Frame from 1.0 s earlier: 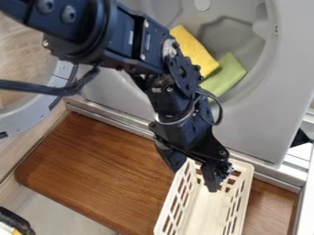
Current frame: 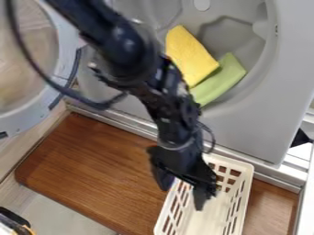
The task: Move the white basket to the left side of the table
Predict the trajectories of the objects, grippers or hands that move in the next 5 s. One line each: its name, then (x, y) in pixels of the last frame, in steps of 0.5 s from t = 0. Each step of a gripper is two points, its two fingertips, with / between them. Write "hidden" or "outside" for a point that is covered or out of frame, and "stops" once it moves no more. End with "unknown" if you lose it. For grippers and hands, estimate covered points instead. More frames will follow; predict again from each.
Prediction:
white plastic basket: (208, 202) (208, 202) (208, 202) (208, 202) (208, 202) (212, 203) (225, 208) (212, 209) (144, 203) (108, 193) (110, 161)
black robot gripper: (165, 189)/(199, 209) (174, 184)/(209, 205) (189, 170)/(224, 193) (175, 174)/(209, 199) (160, 181)/(194, 205) (172, 186)/(201, 206) (189, 190)/(200, 199) (178, 188)/(187, 197) (112, 184)/(121, 193) (77, 175)/(86, 183) (85, 142)/(92, 149)

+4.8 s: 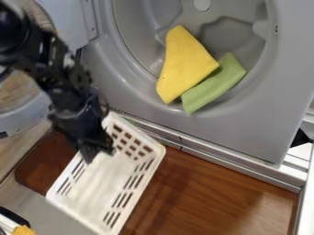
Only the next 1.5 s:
white plastic basket: (108, 175) (112, 148) stops
black robot gripper: (81, 155)/(89, 162) (89, 127)/(98, 135) (94, 119)/(110, 130) (100, 111)/(122, 125)

